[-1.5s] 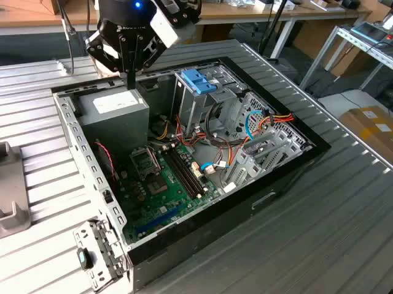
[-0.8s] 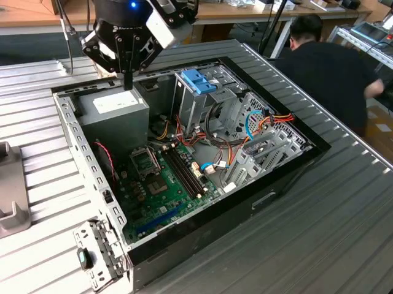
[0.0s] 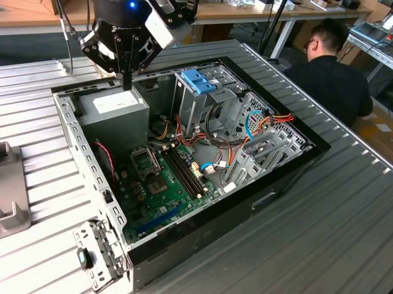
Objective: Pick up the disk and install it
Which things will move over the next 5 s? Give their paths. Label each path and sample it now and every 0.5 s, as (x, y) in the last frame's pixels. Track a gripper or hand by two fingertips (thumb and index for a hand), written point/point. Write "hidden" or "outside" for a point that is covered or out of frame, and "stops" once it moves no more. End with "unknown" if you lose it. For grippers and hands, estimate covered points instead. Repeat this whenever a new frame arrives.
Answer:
gripper: (131, 89)/(131, 89) (130, 90)/(130, 90) (130, 90)/(130, 90) (129, 90)/(129, 90) (128, 90)/(128, 90) (128, 90)/(127, 90) (127, 90)/(127, 90) (126, 90)/(126, 90) (125, 91)/(125, 91) stops

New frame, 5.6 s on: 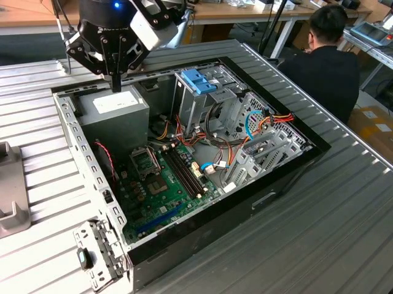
gripper: (121, 92)/(121, 92) (119, 92)/(119, 92) (118, 92)/(118, 92) (116, 93)/(116, 93) (115, 93)/(115, 93) (114, 93)/(114, 93) (113, 93)/(112, 93) (111, 94)/(111, 94) (109, 94)/(109, 94) stops

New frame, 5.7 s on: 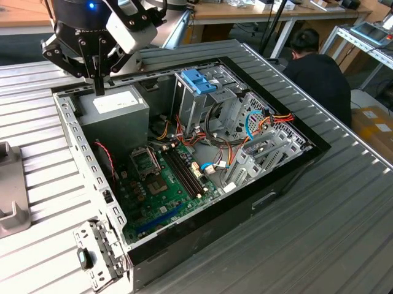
gripper: (105, 95)/(105, 95) (103, 96)/(103, 96) (101, 96)/(101, 96) (99, 96)/(99, 96) (97, 97)/(97, 97) (96, 97)/(96, 97) (93, 98)/(93, 98) (91, 98)/(91, 98) (89, 99)/(89, 99) (87, 99)/(87, 99) (85, 99)/(85, 99)

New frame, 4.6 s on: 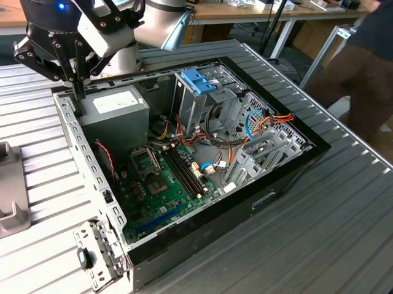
gripper: (86, 99)/(86, 99) (84, 100)/(84, 100) (82, 100)/(81, 100) (79, 101)/(79, 101) (76, 101)/(76, 101) (74, 102)/(74, 102) (72, 102)/(71, 102) (70, 103)/(69, 103) (68, 103)/(68, 103) (66, 104)/(66, 104) (64, 104)/(64, 104)

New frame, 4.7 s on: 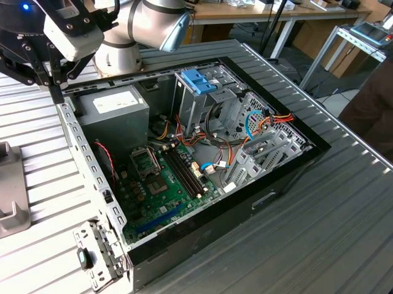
white-gloved human hand: outside outside outside (356, 22)/(345, 21) (353, 20)/(345, 18) (350, 17)/(345, 15) (345, 16)/(340, 14) (336, 17)/(330, 16) (336, 8)/(331, 5) (343, 4)/(338, 1) outside
gripper: (65, 104)/(65, 104) (64, 104)/(64, 104) (62, 104)/(62, 104) (60, 105)/(60, 105) (58, 105)/(58, 105) (55, 106)/(55, 106) (53, 106)/(53, 106) (51, 107)/(51, 107) (48, 107)/(48, 107) (46, 108)/(46, 108) (43, 108)/(43, 108)

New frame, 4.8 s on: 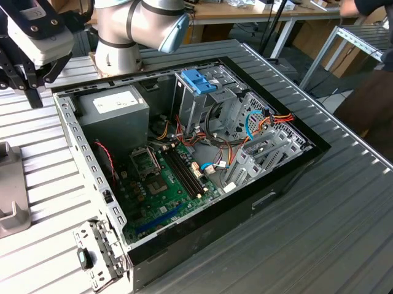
gripper: (44, 108)/(44, 108) (42, 109)/(42, 109) (40, 109)/(40, 109) (38, 110)/(38, 110) (36, 110)/(36, 110) (34, 111)/(34, 111) (31, 111)/(31, 111) (29, 111)/(29, 111) (28, 112)/(27, 112) (26, 112)/(26, 112) (24, 113)/(24, 113)

